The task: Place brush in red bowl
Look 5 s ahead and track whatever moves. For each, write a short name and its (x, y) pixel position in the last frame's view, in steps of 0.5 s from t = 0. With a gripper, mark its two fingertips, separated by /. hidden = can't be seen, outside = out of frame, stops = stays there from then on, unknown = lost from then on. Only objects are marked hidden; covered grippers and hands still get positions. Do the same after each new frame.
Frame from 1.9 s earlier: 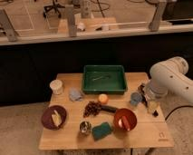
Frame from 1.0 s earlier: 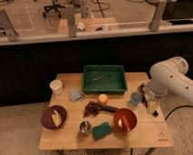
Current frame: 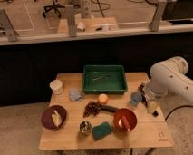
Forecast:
black-handled brush: (147, 99) (147, 99) (147, 99) (147, 99) (147, 99) (147, 99) (146, 99) (144, 100) (141, 99) (141, 96) (143, 94)
blue cup: (136, 99) (136, 99) (136, 99) (136, 99) (136, 99) (136, 99) (136, 99) (135, 99) (132, 102) stops
robot's right gripper: (149, 113)/(144, 91) (150, 113)/(145, 91) (148, 113)/(144, 93) (152, 113)/(149, 94) (152, 114)/(151, 96) (148, 114)/(147, 97) (145, 113)/(145, 99) (144, 108)/(144, 103) (144, 105)/(144, 104) (146, 101)/(146, 100) (148, 100)/(148, 99)

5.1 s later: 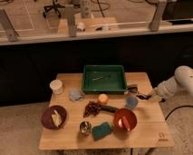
black-handled brush: (143, 94) (145, 95) (145, 99) (142, 105) (138, 110) (135, 114) (132, 117) (131, 119) (130, 118) stops
robot's right gripper: (148, 100)/(148, 99) (154, 101)/(154, 100) (156, 107)/(155, 106) (154, 109)/(154, 108) (152, 118)/(151, 116) (149, 121)/(148, 120) (146, 122)/(146, 121) (144, 122)/(144, 121) (144, 121)/(143, 120) (142, 121)/(141, 119) (142, 121)/(141, 120)

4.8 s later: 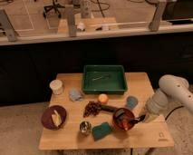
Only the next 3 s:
robot's right gripper: (142, 121)/(141, 119) (142, 121)/(142, 120) (143, 121)/(142, 120) (143, 121)/(142, 120) (143, 121)/(142, 120) (145, 126)/(139, 116) (149, 131)/(138, 111)

